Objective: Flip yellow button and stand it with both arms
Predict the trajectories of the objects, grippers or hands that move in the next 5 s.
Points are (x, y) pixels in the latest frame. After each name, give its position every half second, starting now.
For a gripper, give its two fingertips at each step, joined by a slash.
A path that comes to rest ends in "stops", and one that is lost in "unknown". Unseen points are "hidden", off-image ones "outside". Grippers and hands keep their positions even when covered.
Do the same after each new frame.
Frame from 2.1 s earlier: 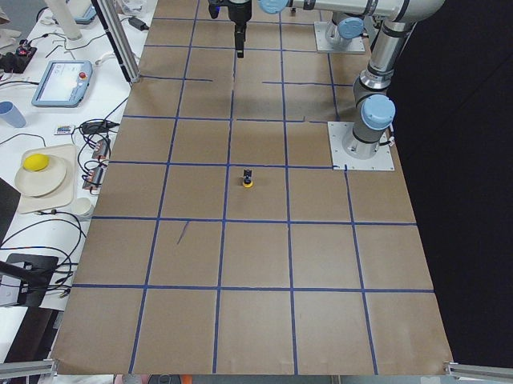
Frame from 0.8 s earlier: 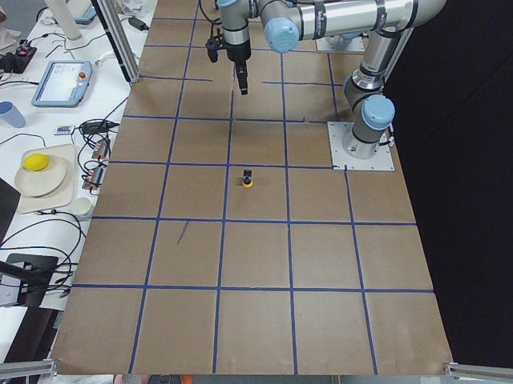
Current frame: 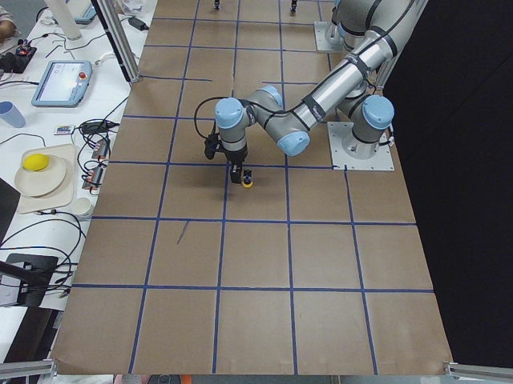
yellow button with black body: (248, 178) (248, 178) (247, 178) (247, 171) (248, 140) hidden hidden hidden hidden hidden hidden
robot's left gripper: (240, 182)/(242, 162) (244, 187)/(247, 167) (247, 185)/(249, 167) (248, 179)/(249, 170) (249, 136)/(250, 127) (250, 78)/(251, 68) (258, 28)/(259, 17) (258, 9)/outside (257, 2)/outside stops

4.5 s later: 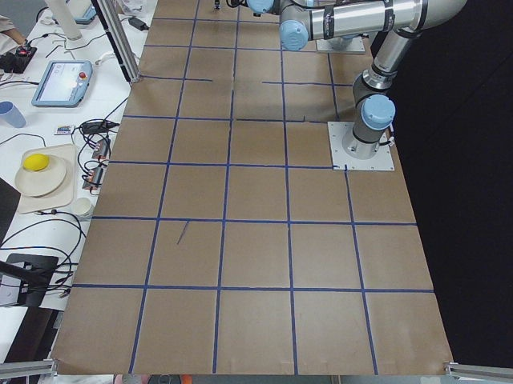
robot's left gripper: (257, 1)/outside (258, 0)/outside (260, 2)/outside (260, 2)/outside (260, 2)/outside (260, 2)/outside (259, 3)/outside (258, 9)/outside (250, 13)/outside (247, 30)/(248, 8) (242, 53)/(242, 36)

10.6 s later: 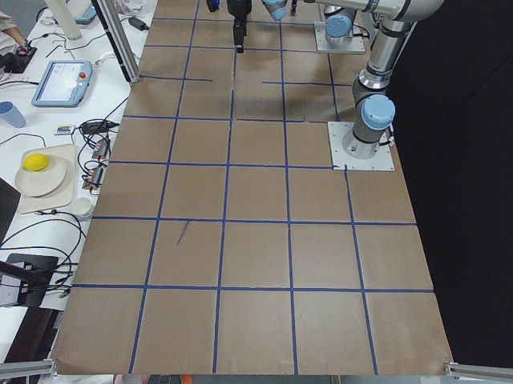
robot's right gripper: outside (242, 0)/outside (241, 1)/outside (242, 1)/outside outside outside outside outside outside outside outside

